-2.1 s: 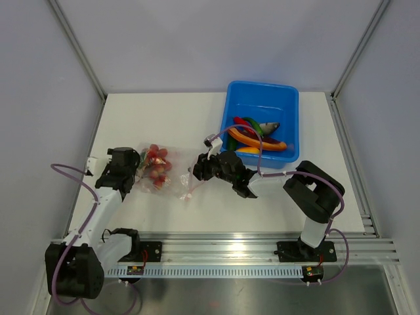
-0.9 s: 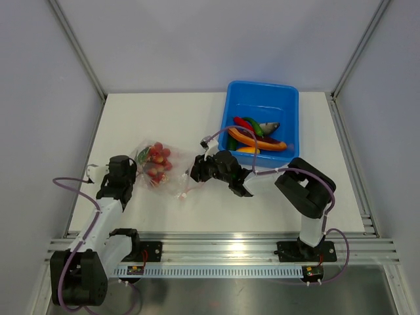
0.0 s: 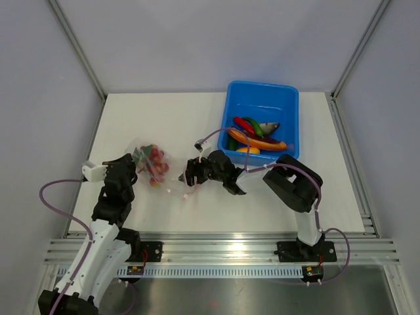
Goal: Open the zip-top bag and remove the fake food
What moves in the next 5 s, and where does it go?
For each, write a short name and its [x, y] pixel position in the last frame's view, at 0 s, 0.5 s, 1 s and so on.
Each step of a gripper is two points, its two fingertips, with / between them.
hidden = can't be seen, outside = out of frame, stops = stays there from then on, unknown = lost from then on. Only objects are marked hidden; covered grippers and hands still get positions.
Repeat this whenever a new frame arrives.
clear pink-dotted zip-top bag: [161, 168] [161, 171] [161, 171] [161, 171] [161, 170] [163, 171] [163, 173] [161, 173] [161, 174] [161, 176] [159, 179]
red fake fruit cluster with leaves: [151, 164] [150, 166] [151, 166] [151, 166] [151, 165] [152, 166] [154, 170] [157, 172] stops
robot's left gripper: [128, 154]/[128, 154] [126, 158]/[126, 158] [127, 163]/[127, 163] [127, 164]/[127, 163] [125, 163]/[125, 163] [118, 157]/[118, 157] [117, 153]/[117, 153] [116, 150]/[116, 150] [120, 152]/[120, 152] [120, 154]/[120, 154] [123, 171]/[123, 156]
robot's right gripper: [179, 178]/[188, 173] [181, 176]/[191, 172] [179, 172]/[188, 169] [179, 172]/[182, 172] [184, 171]/[184, 171] [192, 169]/[192, 169] [196, 167]/[196, 167] [192, 167]/[199, 167] [197, 165]/[204, 164] [198, 179]/[206, 176] [185, 185]/[193, 182]

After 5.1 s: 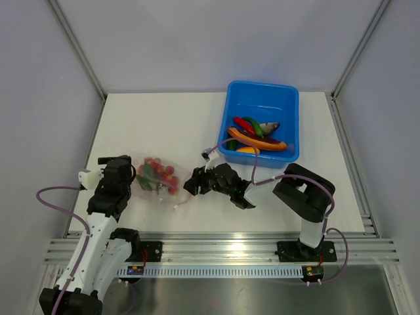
clear pink-dotted zip-top bag: [159, 180] [155, 181] [153, 181] [152, 180] [152, 180] [153, 180] [154, 180] [153, 180] [151, 178] stops
red fake fruit cluster with leaves: [157, 176] [158, 175] [157, 175] [157, 175] [157, 173] [158, 173] [159, 173] [160, 174] [164, 176] [172, 177] [178, 177]
robot's left gripper: [124, 177]/[124, 156] [134, 187]/[138, 166] [137, 185]/[140, 172] [139, 184]/[142, 172] [140, 185]/[144, 172] [146, 185]/[150, 172] [143, 185]/[148, 172] [138, 187]/[140, 173] [134, 190]/[135, 176] [132, 193]/[133, 180] [131, 192]/[133, 179]
robot's right gripper: [182, 185]/[191, 181] [178, 188]/[186, 182] [176, 189]/[185, 182] [172, 193]/[181, 185] [173, 194]/[183, 183] [171, 193]/[181, 181] [177, 189]/[182, 184] [178, 185]/[183, 179] [182, 183]/[187, 177] [186, 179]/[191, 173] [190, 176]/[196, 171]

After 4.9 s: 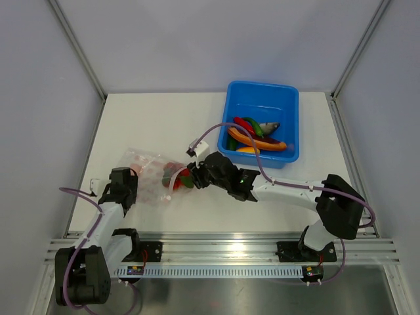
clear pink-dotted zip-top bag: [149, 177] [150, 177] [151, 176] [153, 176] [155, 175] stops
peach-colored fake egg: [135, 169] [136, 169] [137, 168] [137, 168] [137, 167] [136, 166] [136, 165] [138, 164] [141, 163] [143, 162] [144, 162]
robot's left gripper: [132, 192]/[133, 179] [131, 191]/[133, 178] [133, 189]/[134, 179] [134, 188]/[136, 180] [135, 190]/[137, 176] [138, 191]/[141, 172] [146, 193]/[150, 177] [148, 192]/[154, 178] [150, 192]/[154, 177] [148, 191]/[152, 176] [147, 191]/[149, 176]
robot's right gripper: [189, 176]/[195, 170] [190, 184]/[196, 178] [185, 193]/[194, 181] [181, 197]/[186, 185] [178, 191]/[183, 180] [174, 193]/[179, 182] [172, 198]/[176, 186] [172, 197]/[174, 189] [174, 193]/[174, 193] [180, 193]/[180, 193] [185, 190]/[185, 190]

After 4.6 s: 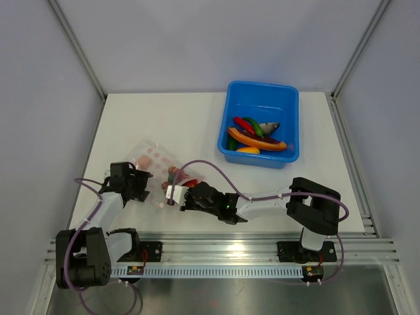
red fake fruit cluster with leaves: [178, 183] [183, 183] [195, 166] [215, 148] [240, 123] [257, 125] [260, 124] [263, 127] [270, 131] [276, 134] [276, 134]
peach-colored fake egg: [144, 162] [144, 161] [140, 163] [135, 165] stops
robot's left gripper: [148, 191]/[151, 176] [146, 191]/[149, 176] [145, 191]/[148, 176] [143, 191]/[146, 176] [139, 187]/[142, 173] [136, 188]/[139, 171] [134, 189]/[138, 171] [132, 190]/[136, 170] [128, 190]/[133, 169] [121, 188]/[127, 167] [118, 193]/[124, 171]
robot's right gripper: [181, 193]/[181, 193] [186, 188]/[186, 188] [200, 164]/[200, 164] [217, 148]/[217, 148] [242, 116]/[242, 116] [258, 118]/[258, 118] [257, 111]/[257, 111] [250, 114]/[261, 114] [240, 109]/[258, 110] [204, 145]/[220, 143] [191, 166]/[207, 164]

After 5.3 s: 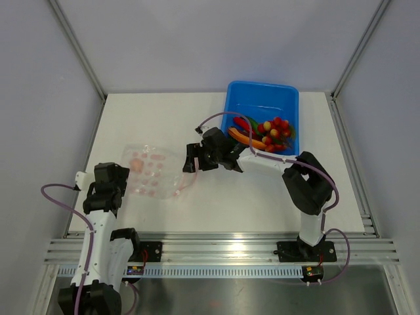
clear pink-dotted zip-top bag: [158, 171] [150, 169] [149, 169] [148, 169] [147, 169] [148, 170] [147, 170] [144, 169] [147, 167] [156, 161] [158, 159]
peach-colored fake egg: [136, 165] [128, 164] [127, 165] [127, 166] [128, 167] [128, 167] [125, 167] [121, 167] [122, 164] [132, 157] [139, 152]
robot's left gripper: [118, 194]/[123, 171] [114, 192]/[120, 169] [113, 194]/[117, 171] [113, 195]/[114, 172] [113, 195]/[114, 172] [113, 195]/[114, 172] [113, 195]/[114, 172] [113, 195]/[114, 172] [114, 196]/[117, 173] [108, 180]/[111, 157] [113, 177]/[120, 154]
robot's right gripper: [184, 170]/[199, 168] [176, 161]/[179, 160] [174, 161]/[185, 158] [168, 162]/[180, 159] [168, 166]/[180, 163] [176, 167]/[189, 166] [169, 165]/[181, 163] [168, 163]/[179, 162] [175, 161]/[176, 161] [188, 155]/[188, 155] [189, 154]/[189, 154]

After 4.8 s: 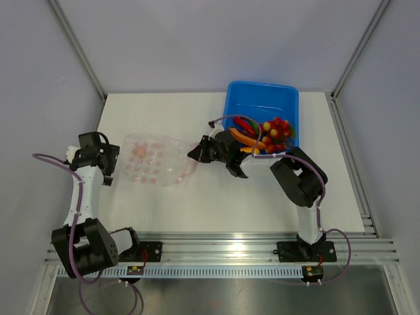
clear pink-dotted zip-top bag: [158, 159] [159, 159] [159, 158] [159, 155] [156, 151] [153, 148] [154, 147] [154, 149] [156, 151] stops
peach-colored fake egg: [139, 152] [139, 152] [137, 149] [138, 145] [148, 142] hidden hidden hidden hidden hidden hidden
robot's left gripper: [111, 177]/[116, 154] [119, 173]/[127, 151] [123, 166]/[129, 150] [127, 156]/[127, 156] [121, 142]/[121, 142] [117, 135]/[117, 135] [117, 139]/[118, 137] [114, 147]/[118, 137] [108, 149]/[116, 127] [135, 158]/[145, 138] [139, 163]/[149, 143]
robot's right gripper: [189, 154]/[189, 154] [189, 154]/[189, 154] [189, 154]/[189, 154] [189, 155]/[189, 155] [189, 155]/[189, 155] [189, 157]/[191, 157] [186, 159]/[196, 159] [187, 160]/[200, 158] [187, 154]/[203, 149] stops

